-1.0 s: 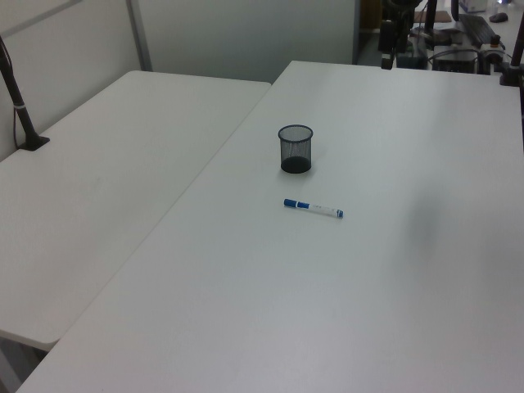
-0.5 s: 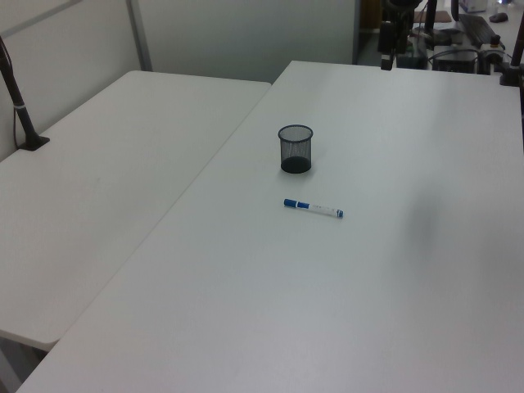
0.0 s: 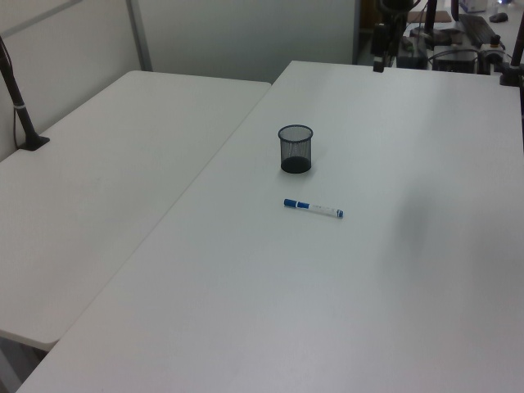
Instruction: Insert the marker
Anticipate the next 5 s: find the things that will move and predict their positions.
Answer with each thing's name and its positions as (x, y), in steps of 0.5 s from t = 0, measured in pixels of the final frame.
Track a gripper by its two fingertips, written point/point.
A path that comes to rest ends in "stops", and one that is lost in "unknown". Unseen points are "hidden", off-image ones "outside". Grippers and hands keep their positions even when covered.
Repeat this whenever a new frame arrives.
blue and white marker: (314, 208) (314, 208) (314, 208) (314, 208) (314, 208) (313, 208) (307, 196) (296, 152) (295, 108) (292, 102) (289, 114)
gripper: (394, 55)/(380, 71) (356, 89)/(341, 105) (319, 136)/(303, 152) (300, 177)/(286, 192) (296, 191)/(285, 203) (292, 199)/(288, 205) (290, 197)/(286, 201) (277, 138)/(272, 141) (277, 87)/(273, 89) (278, 89)/(274, 91) (274, 97)/(269, 99)

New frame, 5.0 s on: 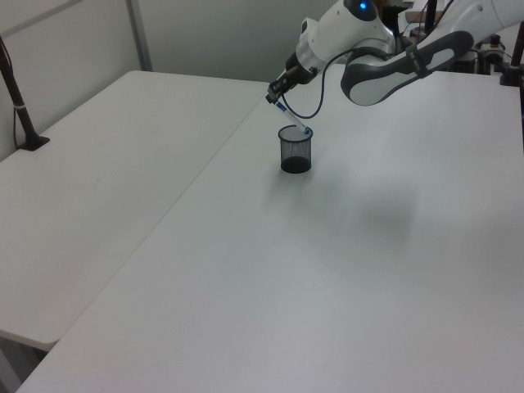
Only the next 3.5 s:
blue and white marker: (289, 115) (285, 113) (283, 119) (290, 138) stops
gripper: (274, 97)/(269, 100) (271, 95)/(267, 97) (267, 99)/(263, 101) (273, 92)/(257, 101) (283, 78)/(261, 90) (318, 78)/(293, 91) (367, 73)/(352, 91) (389, 60)/(375, 77)

